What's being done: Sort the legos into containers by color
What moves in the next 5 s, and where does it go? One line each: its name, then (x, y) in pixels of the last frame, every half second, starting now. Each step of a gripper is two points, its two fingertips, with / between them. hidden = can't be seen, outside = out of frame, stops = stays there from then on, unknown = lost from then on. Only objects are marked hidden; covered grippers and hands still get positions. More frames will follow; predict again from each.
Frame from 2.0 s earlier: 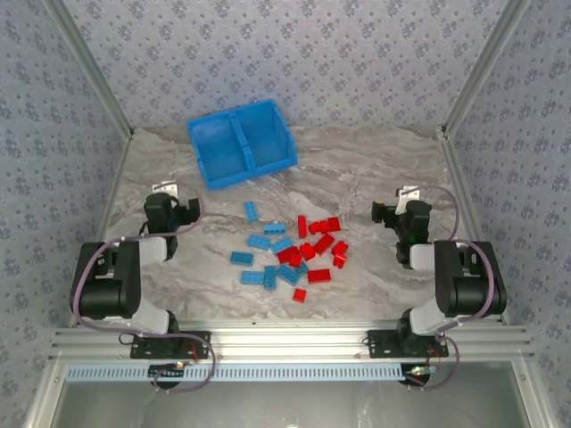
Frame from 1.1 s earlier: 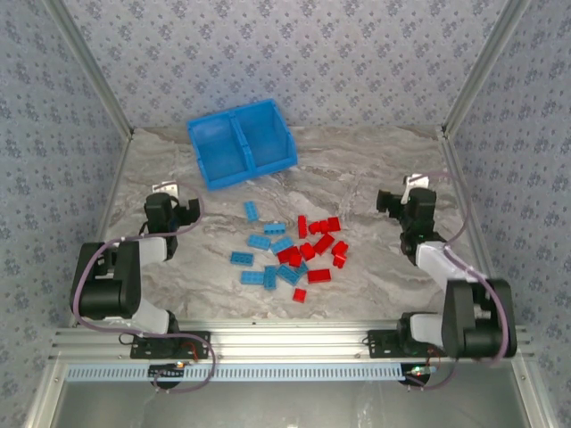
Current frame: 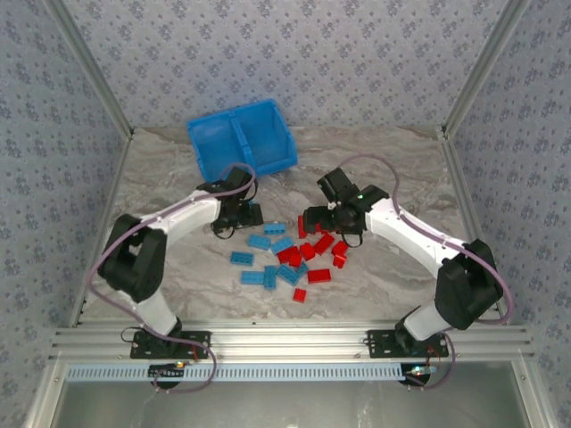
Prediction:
blue lego brick: (251, 210) hidden hidden hidden (229, 162) stops
long red lego brick: (302, 226) (302, 226) (302, 226) (302, 226) (302, 226) (302, 226) (302, 226) (301, 217) hidden hidden (269, 156)
robot's left gripper: (227, 227)/(254, 221) (244, 218)/(255, 215) (236, 181)/(245, 179) (213, 149)/(223, 147) (209, 148)/(225, 144) (202, 150)/(228, 146) (196, 192)/(230, 197) (194, 193)/(228, 200) (187, 195)/(221, 203) (191, 196)/(225, 204) (193, 195)/(226, 203)
robot's right gripper: (310, 226)/(342, 227) (314, 228)/(347, 230) (316, 226)/(349, 229) (320, 228)/(354, 231) (326, 227)/(361, 231) (319, 223)/(341, 225) (297, 218)/(310, 218) (301, 219)/(306, 219) (279, 148)/(285, 149) (269, 140)/(274, 140) (260, 132)/(273, 132)

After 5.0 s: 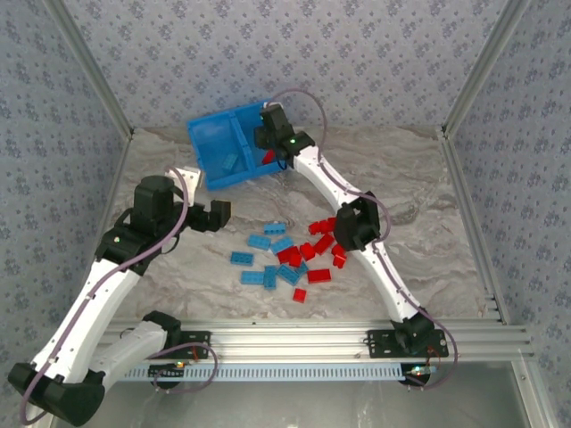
blue lego brick: (275, 228) (275, 228) (275, 228) (275, 228) (275, 228) hidden hidden hidden (213, 160) stops
robot's left gripper: (193, 195)/(226, 203) (208, 201)/(240, 206) (249, 225)/(279, 224) (264, 227)/(292, 226) (269, 228)/(287, 228) (265, 198)/(284, 199) (212, 134)/(230, 131) (208, 140)/(228, 134) (203, 121)/(227, 111) (207, 173)/(239, 176) (207, 194)/(238, 201)
robot's right gripper: (260, 133)/(273, 132) (309, 160)/(331, 159) (345, 215)/(374, 218) (348, 220)/(380, 224) (349, 220)/(382, 225) (351, 220)/(383, 225) (356, 222)/(388, 229) (364, 226)/(395, 235) (358, 227)/(389, 236) (342, 228)/(362, 230) (334, 222)/(347, 224)

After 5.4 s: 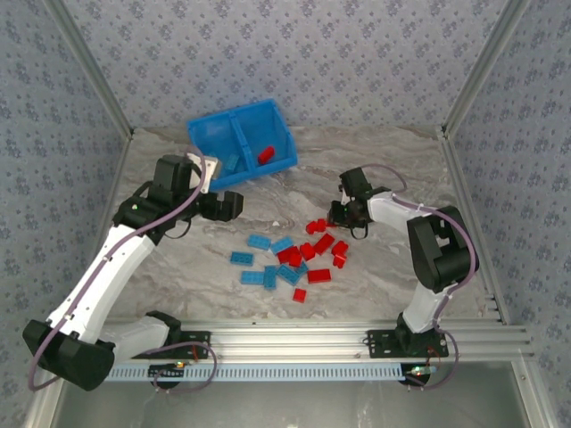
long red lego brick: (333, 220) (319, 196) (299, 169) (269, 149) (273, 159) stops
blue lego brick: (259, 242) (259, 242) (259, 242) (259, 242) (259, 242) (259, 242) (259, 242) (258, 242) (253, 237) (242, 207) (230, 177)
robot's left gripper: (207, 193)/(239, 200) (207, 194)/(238, 200) (203, 193)/(234, 200) (203, 193)/(234, 200) (205, 194)/(236, 200) (232, 216)/(263, 219) (239, 243)/(268, 236) (243, 246)/(268, 240) (245, 242)/(265, 237) (204, 151)/(225, 146) (209, 127)/(229, 128)
robot's right gripper: (333, 221)/(338, 222) (341, 216)/(342, 216) (300, 160)/(301, 160) (272, 148)/(273, 148) (272, 143)/(279, 143) (310, 165)/(330, 164) (339, 203)/(362, 203) (339, 202)/(363, 203) (339, 202)/(363, 204) (339, 203)/(365, 206) (345, 205)/(372, 208)

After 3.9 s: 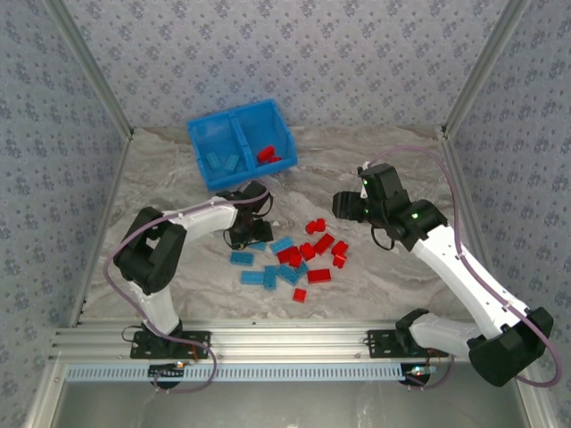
blue lego brick: (255, 243) (244, 213) (233, 183) (221, 152) hidden (219, 145) stops
small red lego brick: (340, 249) (340, 249) (340, 249) (340, 249) (340, 249) (340, 249) (344, 251) hidden hidden hidden (261, 160)
robot's left gripper: (245, 245)/(265, 240) (221, 173)/(242, 169) (209, 127)/(229, 126) (203, 131)/(228, 131) (199, 125)/(230, 119) (195, 183)/(229, 186) (192, 192)/(226, 199) (200, 197)/(232, 206) (209, 197)/(238, 208) (204, 195)/(234, 206) (203, 195)/(233, 205)
robot's right gripper: (339, 202)/(363, 203) (339, 203)/(364, 205) (343, 203)/(369, 207) (350, 206)/(376, 210) (340, 218)/(366, 221) (332, 240)/(357, 245) (338, 248)/(351, 253) (348, 217)/(358, 220) (267, 149)/(277, 148) (269, 150)/(277, 150) (258, 143)/(271, 144)

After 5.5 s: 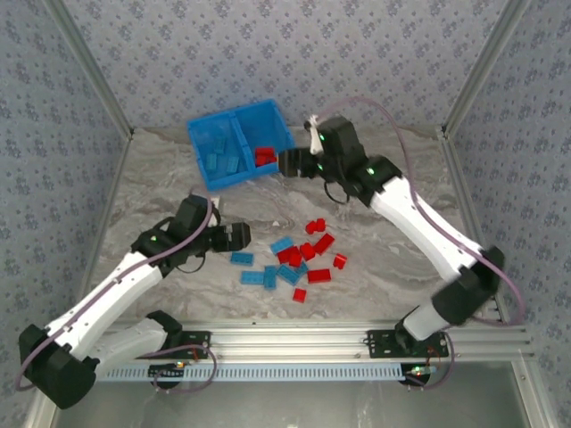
blue lego brick: (242, 258) hidden (242, 258) hidden hidden (227, 142) hidden hidden (227, 141) stops
robot's left gripper: (214, 235)/(245, 232) (227, 257)/(257, 259) (233, 254)/(252, 254) (227, 200)/(249, 200) (200, 134)/(220, 133) (206, 136)/(231, 134) (205, 130)/(235, 120) (211, 166)/(242, 173) (207, 186)/(239, 194) stops
robot's right gripper: (283, 159)/(308, 157) (302, 213)/(332, 211) (304, 211)/(335, 211) (309, 209)/(340, 210) (318, 205)/(350, 207) (330, 210)/(363, 214) (336, 219)/(370, 223) (319, 218)/(336, 220) (316, 222)/(329, 224) (320, 220)/(328, 222) (323, 225)/(330, 226)

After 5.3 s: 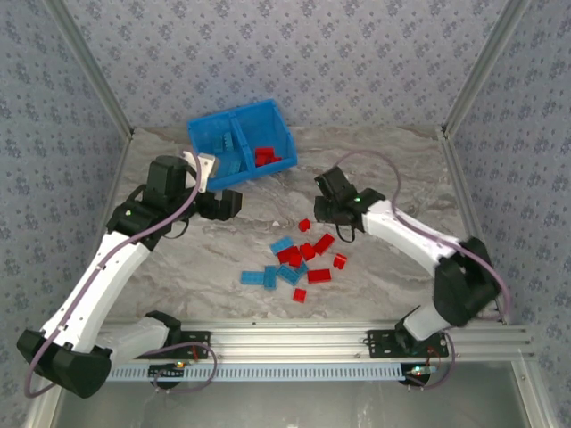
robot's left gripper: (206, 188)/(238, 197) (209, 188)/(240, 198) (209, 189)/(239, 200) (210, 191)/(240, 200) (251, 204)/(277, 220) (295, 221)/(318, 237) (301, 221)/(313, 230) (304, 219)/(308, 222) (295, 134)/(300, 137) (253, 123)/(264, 126) (260, 117)/(278, 120)
robot's right gripper: (321, 210)/(328, 211) (272, 161)/(279, 161) (263, 150)/(269, 151) (257, 140)/(271, 142) (307, 149)/(338, 148) (372, 222)/(407, 223) (375, 229)/(410, 232) (375, 229)/(410, 232) stops

